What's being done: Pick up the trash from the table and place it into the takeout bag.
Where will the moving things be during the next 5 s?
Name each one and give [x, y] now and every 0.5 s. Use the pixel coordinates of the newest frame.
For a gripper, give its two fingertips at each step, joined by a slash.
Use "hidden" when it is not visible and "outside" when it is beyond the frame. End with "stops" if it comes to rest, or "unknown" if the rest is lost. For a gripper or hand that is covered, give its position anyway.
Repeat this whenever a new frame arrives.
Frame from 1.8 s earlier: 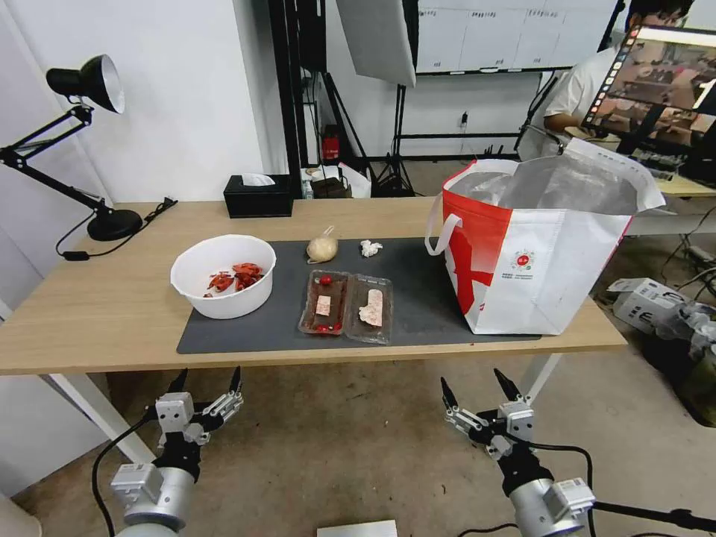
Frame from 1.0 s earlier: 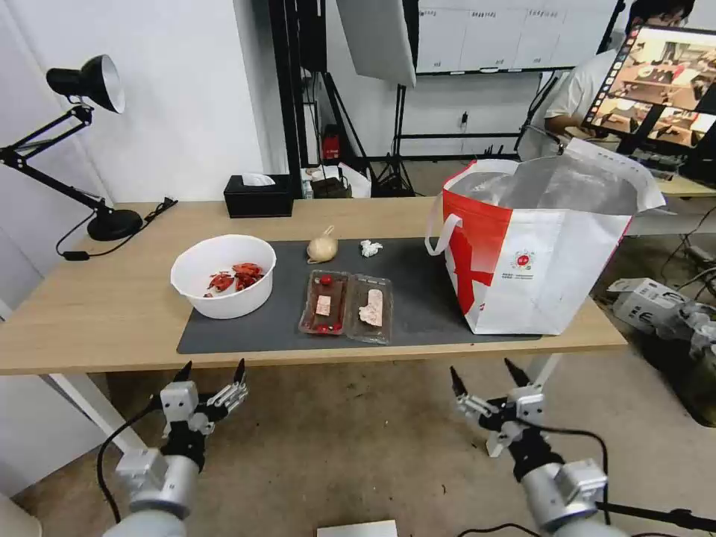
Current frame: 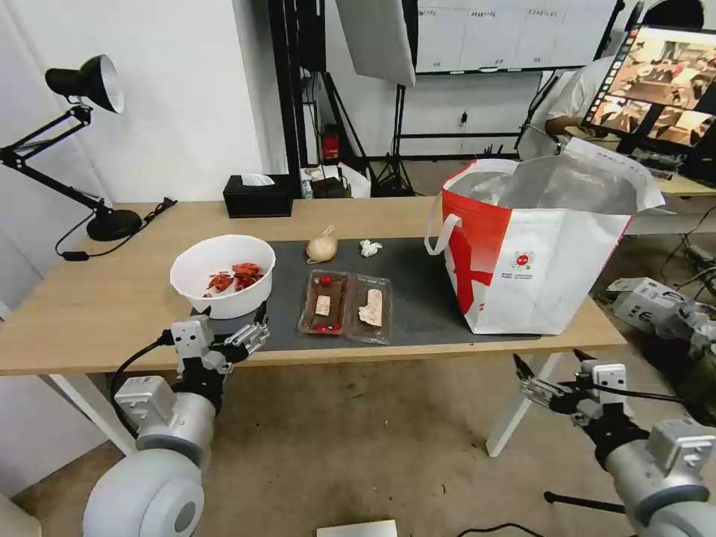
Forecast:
robot's left gripper: [207, 310]/[264, 303] [205, 312]/[262, 305] [201, 311]/[259, 309] [185, 315]/[245, 315] [173, 318]/[234, 317] stops
robot's right gripper: [565, 348]/[506, 351] [517, 338]/[467, 336] [456, 345]/[420, 333] [381, 335]/[368, 302] [351, 342]/[338, 305] [351, 346]/[340, 307] [353, 346]/[343, 307] [357, 345]/[349, 306] [360, 342]/[353, 304] [380, 331]/[370, 294] [380, 302]/[364, 270]

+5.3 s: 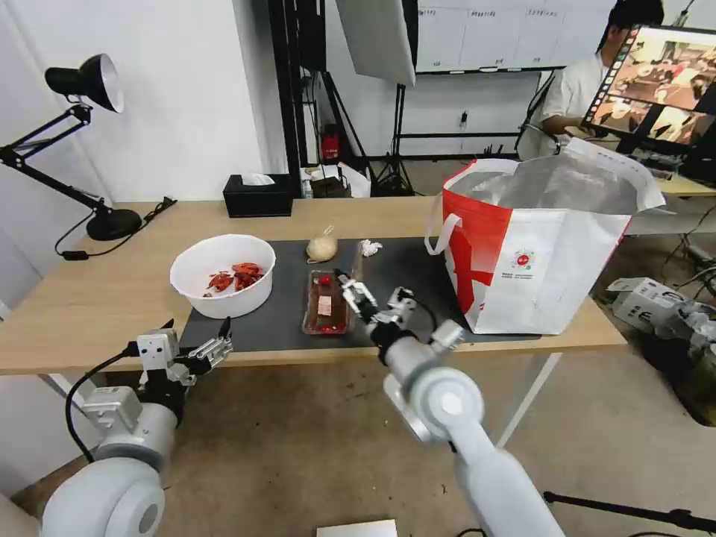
robot's left gripper: [169, 323]/[228, 318] [167, 323]/[226, 318] [167, 323]/[226, 318] [168, 321]/[227, 316] [181, 316]/[237, 310] [241, 329]/[280, 312] [271, 328]/[299, 302] [275, 336]/[305, 310] [289, 334]/[318, 308] [296, 333]/[323, 306] [299, 333]/[323, 309]
robot's right gripper: [347, 304]/[328, 273] [326, 302]/[304, 269] [354, 290]/[322, 271] [390, 259]/[348, 264] [357, 242]/[338, 249] [332, 265]/[332, 265] [327, 268]/[327, 268] [328, 272]/[328, 272] [331, 275]/[330, 276] stops

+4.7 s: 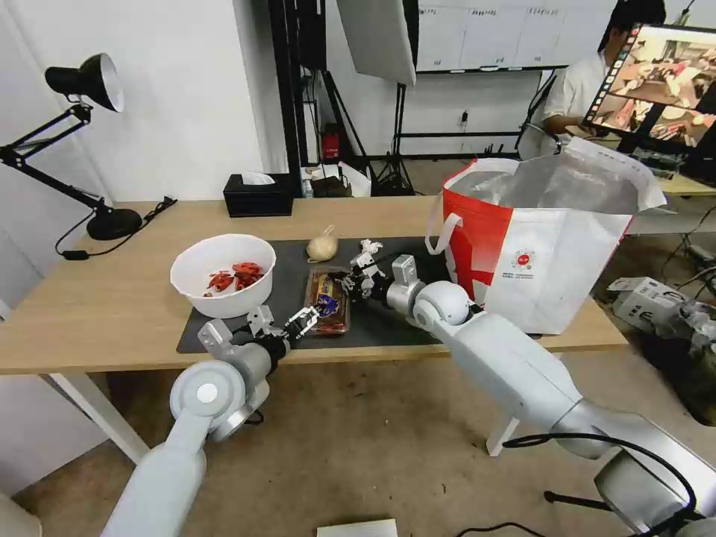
clear plastic food container: [327, 301] [328, 302] [325, 302] [321, 296] [314, 260] [340, 190] [390, 107] [491, 88] [547, 127] hidden hidden
robot's left gripper: [297, 333]/[324, 306] [302, 332]/[320, 314] [311, 326]/[314, 323] [310, 323]/[310, 323] [302, 290]/[303, 289] [290, 215]/[291, 214] [356, 130]/[357, 129] [474, 105]/[475, 105] [510, 181]/[512, 182] [508, 172]/[520, 177] [465, 136]/[509, 150]
robot's right gripper: [330, 275]/[330, 275] [332, 278]/[332, 278] [332, 279]/[332, 279] [331, 282]/[331, 282] [391, 259]/[387, 260] [446, 306]/[418, 315] [498, 349]/[448, 360] [503, 369]/[452, 380] [502, 372]/[451, 384] [494, 378]/[444, 390] [493, 375]/[443, 387]

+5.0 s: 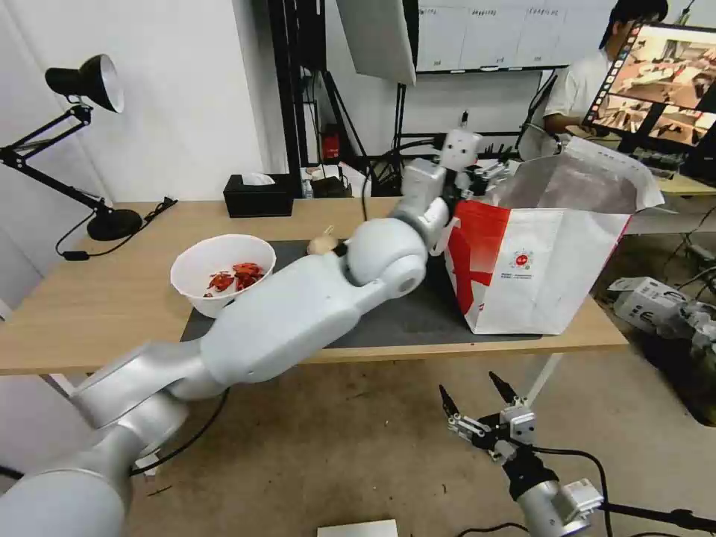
robot's left gripper: [465, 136]/[509, 150] [353, 197]/[404, 210] [243, 277]/[297, 286] [190, 339]/[249, 345] [180, 366]/[240, 369] [184, 365]/[243, 367] [184, 363]/[244, 366] [183, 362]/[242, 365] [179, 365]/[239, 367] stops
robot's right gripper: [493, 375]/[443, 387] [512, 356]/[459, 365] [512, 352]/[459, 360] [514, 355]/[459, 364] [514, 357]/[459, 366] [515, 360]/[459, 369] [506, 359]/[451, 368] [441, 319]/[396, 338] [398, 263]/[356, 278] [394, 234]/[353, 240] [392, 237]/[353, 241]

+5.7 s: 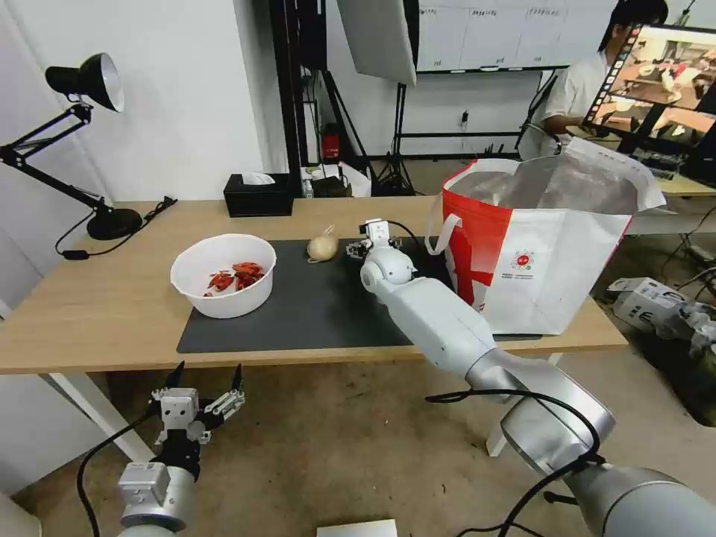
crumpled white tissue: hidden hidden hidden hidden hidden [405, 201] [471, 165] [511, 143] hidden hidden hidden
robot's right gripper: [391, 239]/[355, 244] [392, 244]/[357, 250] [390, 244]/[357, 249] [379, 248]/[366, 250] [374, 235]/[374, 235] [392, 194]/[392, 194] [473, 139]/[473, 140] [516, 164]/[508, 163] [528, 167]/[487, 166] [475, 170]/[422, 170] [478, 272]/[428, 284]

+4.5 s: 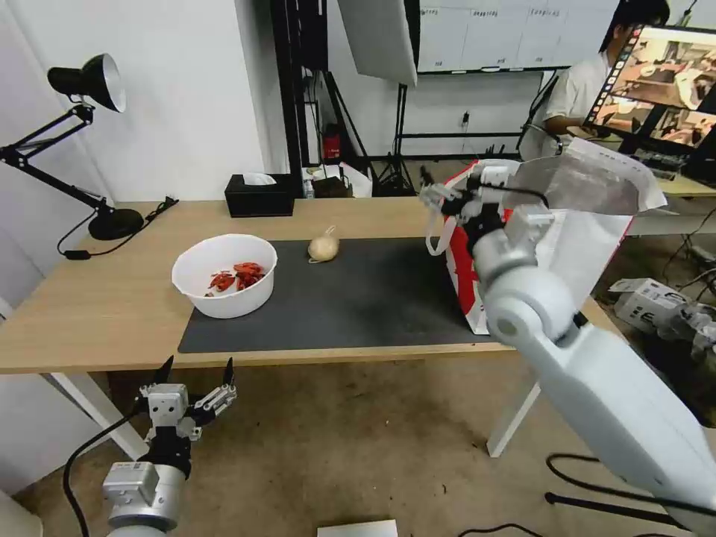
robot's left gripper: [170, 360]/[231, 360] [176, 363]/[236, 362] [185, 372]/[244, 371] [185, 376]/[243, 375] [182, 372]/[241, 372] [177, 372]/[237, 370] [175, 375]/[235, 372] [171, 375]/[232, 373] stops
robot's right gripper: [473, 173]/[420, 174] [482, 279]/[432, 291] [493, 351]/[444, 362] [486, 361]/[438, 370] [427, 322]/[384, 336] [376, 258]/[335, 270] [350, 232]/[312, 243] [338, 228]/[303, 236] [339, 231]/[305, 242] [338, 237]/[306, 249] [329, 247]/[313, 253]

